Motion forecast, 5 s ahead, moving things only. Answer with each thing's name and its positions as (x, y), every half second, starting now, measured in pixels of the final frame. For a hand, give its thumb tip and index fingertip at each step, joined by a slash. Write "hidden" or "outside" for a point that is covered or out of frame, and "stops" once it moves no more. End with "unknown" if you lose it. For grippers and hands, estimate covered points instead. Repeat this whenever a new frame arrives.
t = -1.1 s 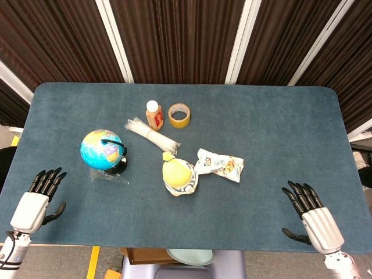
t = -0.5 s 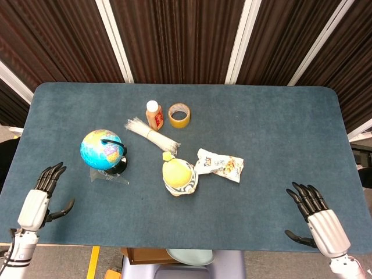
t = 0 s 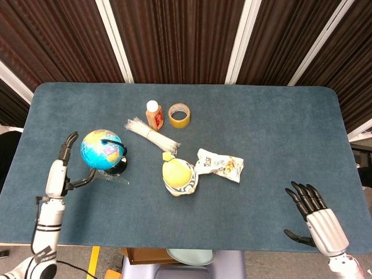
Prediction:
left robot hand: (95, 169)/(77, 135) (100, 161)/(83, 129) (99, 159)/(82, 127) (95, 159)/(78, 127) (90, 157)/(72, 126) (85, 154)/(68, 124) (80, 147)/(67, 121) (80, 139)/(71, 116) (73, 138)/(49, 112) (68, 148)/(44, 119) (93, 162)/(74, 128)
right robot hand: (284, 230)/(285, 189) (285, 229)/(287, 188) (285, 229)/(288, 188) (286, 230)/(288, 188) (286, 229)/(289, 188) (287, 229)/(290, 187) (287, 227)/(290, 186) (288, 225)/(292, 185) (288, 226)/(291, 185) (286, 227)/(288, 186) (285, 228)/(287, 187)

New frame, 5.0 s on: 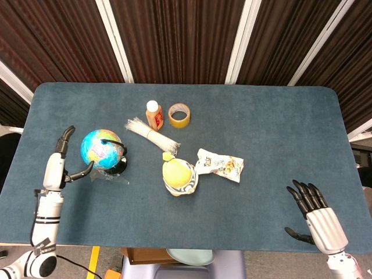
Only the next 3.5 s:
left robot hand: (93, 162)/(74, 128) (101, 161)/(85, 129) (97, 159)/(79, 127) (90, 156)/(70, 126) (84, 150)/(66, 122) (79, 143)/(64, 118) (76, 143)/(57, 117) (67, 156)/(52, 129)

